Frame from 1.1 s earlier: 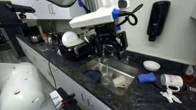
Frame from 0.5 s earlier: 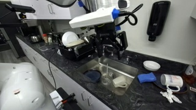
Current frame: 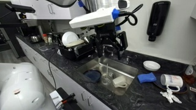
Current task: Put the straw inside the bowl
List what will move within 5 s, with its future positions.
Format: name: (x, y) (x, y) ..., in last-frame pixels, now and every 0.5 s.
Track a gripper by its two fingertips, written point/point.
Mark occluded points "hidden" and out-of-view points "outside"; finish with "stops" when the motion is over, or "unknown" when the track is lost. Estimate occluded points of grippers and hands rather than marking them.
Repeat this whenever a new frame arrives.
gripper: (119, 59)/(101, 57) (119, 59)/(101, 57) (119, 53)/(104, 53) (114, 54)/(102, 54) (110, 56)/(99, 56) (108, 61)/(98, 61) (108, 62)/(98, 62) (105, 61)/(96, 62) (109, 62)/(100, 63) (111, 65)/(102, 66) (110, 67)/(105, 67)

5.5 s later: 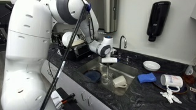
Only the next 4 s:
clear straw: (107, 73) (109, 69) (107, 63) (105, 57) (97, 59) (94, 67) (93, 70) (93, 72) (91, 74)
gripper: (108, 68)/(107, 68) (109, 64)/(108, 64) (110, 57)/(109, 57) (106, 50)/(105, 50) (98, 52)/(97, 52) (96, 60)/(95, 59) (96, 64)/(95, 64) (97, 67)/(96, 67) (100, 69)/(96, 68)

